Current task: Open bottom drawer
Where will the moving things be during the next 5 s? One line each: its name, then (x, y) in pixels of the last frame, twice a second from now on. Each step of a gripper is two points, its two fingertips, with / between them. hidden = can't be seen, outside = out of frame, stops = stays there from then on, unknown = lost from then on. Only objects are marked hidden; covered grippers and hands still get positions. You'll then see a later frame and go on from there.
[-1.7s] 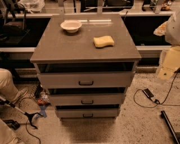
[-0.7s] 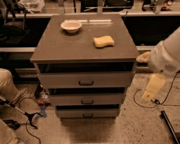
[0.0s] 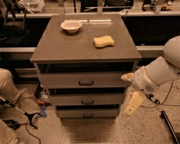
white robot gripper with yellow fingers: (121, 78)/(127, 114) (122, 81)/(126, 116) (119, 92)/(121, 125) (114, 105)/(113, 134) (110, 114)/(108, 140) (110, 114)/(109, 140) (108, 114)/(109, 139) (107, 114)/(110, 139) (106, 114)/(111, 139) (103, 115)/(112, 139) (98, 116)/(111, 138)

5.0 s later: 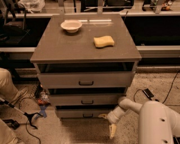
white robot gripper with yellow fingers: (98, 116)/(111, 138) (99, 114)/(112, 136) (100, 114)/(112, 136) (100, 113)/(112, 135) (100, 111)/(109, 133) (100, 109)/(107, 132) (101, 108)/(107, 131) (101, 107)/(106, 130) (100, 107)/(104, 130) (98, 107)/(103, 129) (98, 108)/(101, 126)

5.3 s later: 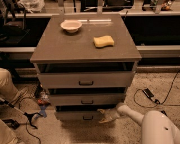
grey drawer with black handle: (87, 114) (87, 117) (87, 118) (87, 118) (87, 118) (87, 118) (87, 118) stops
white robot gripper with yellow fingers: (97, 110)/(99, 122) (98, 116)/(99, 122) (99, 115)/(102, 129) (99, 111)/(104, 133) (98, 112)/(104, 136) (98, 113)/(104, 137) (97, 116)/(102, 134) (98, 119)/(100, 131) (98, 120)/(99, 129) stops

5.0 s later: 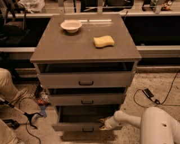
white robot gripper with yellow fingers: (99, 120)/(99, 129) (99, 121)/(100, 131) (99, 118)/(103, 136) (99, 115)/(104, 140) (97, 117)/(103, 141) (96, 119)/(101, 140) (96, 122)/(98, 134) (97, 124)/(98, 132) (98, 126)/(99, 133) (99, 128)/(100, 135) (99, 129)/(100, 135)

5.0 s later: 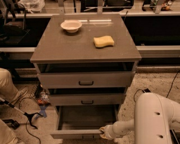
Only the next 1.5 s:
white robot gripper with yellow fingers: (99, 129)/(100, 135) (100, 129)/(101, 137) (100, 127)/(103, 143) (103, 119)/(106, 143)

